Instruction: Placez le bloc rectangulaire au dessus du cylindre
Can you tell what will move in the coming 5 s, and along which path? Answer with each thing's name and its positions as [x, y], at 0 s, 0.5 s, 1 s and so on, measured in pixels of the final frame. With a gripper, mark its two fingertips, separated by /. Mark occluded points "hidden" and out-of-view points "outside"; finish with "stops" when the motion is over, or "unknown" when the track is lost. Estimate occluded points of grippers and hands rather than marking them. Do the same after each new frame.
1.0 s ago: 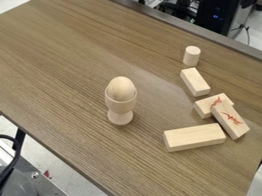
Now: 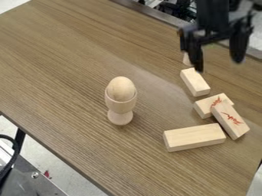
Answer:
small plain rectangular wooden block: [195, 82] [195, 82] [195, 82] [196, 82] [198, 72] [207, 46] [209, 31] [199, 36] [198, 39] [198, 41] [196, 46]
black robot gripper: [199, 72]/[238, 63] [195, 80]/[229, 73] [190, 88]/[221, 84] [187, 92]/[212, 90] [190, 82]/[212, 80] [199, 57]/[221, 54] [201, 42]/[222, 38] [191, 48]/[212, 45] [191, 50]/[211, 47] [190, 53]/[211, 49] [189, 57]/[208, 54]

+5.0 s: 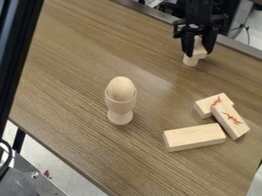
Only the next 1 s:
black robot gripper: [189, 57]/[208, 54] [191, 59]/[210, 55] [187, 56]/[214, 54]

